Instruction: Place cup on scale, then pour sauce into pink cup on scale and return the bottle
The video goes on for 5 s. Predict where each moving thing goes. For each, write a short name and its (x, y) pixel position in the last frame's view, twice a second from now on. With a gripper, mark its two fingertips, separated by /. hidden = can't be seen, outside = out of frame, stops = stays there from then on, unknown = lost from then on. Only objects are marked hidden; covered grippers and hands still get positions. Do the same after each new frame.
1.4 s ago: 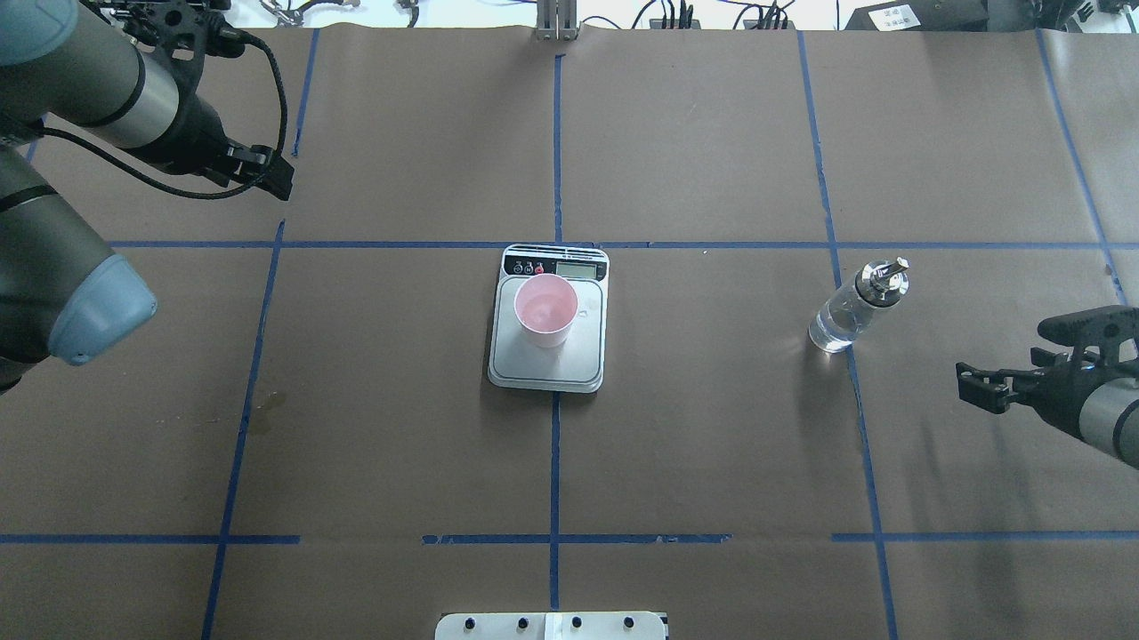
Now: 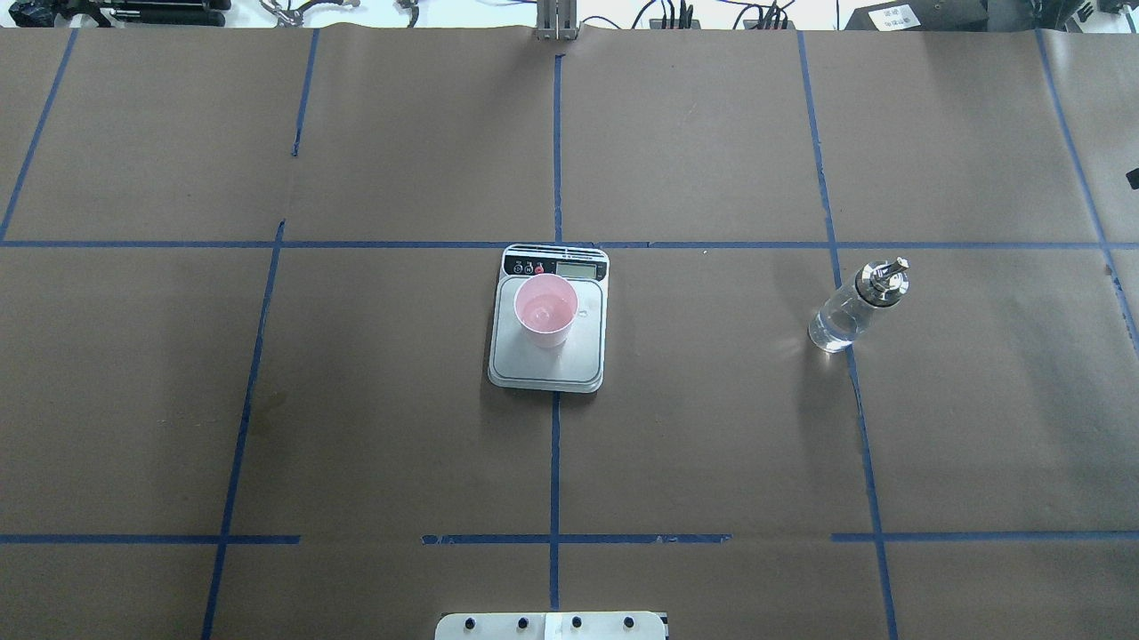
robot's right gripper: (1137, 182)/outside outside outside outside outside outside outside outside outside outside outside

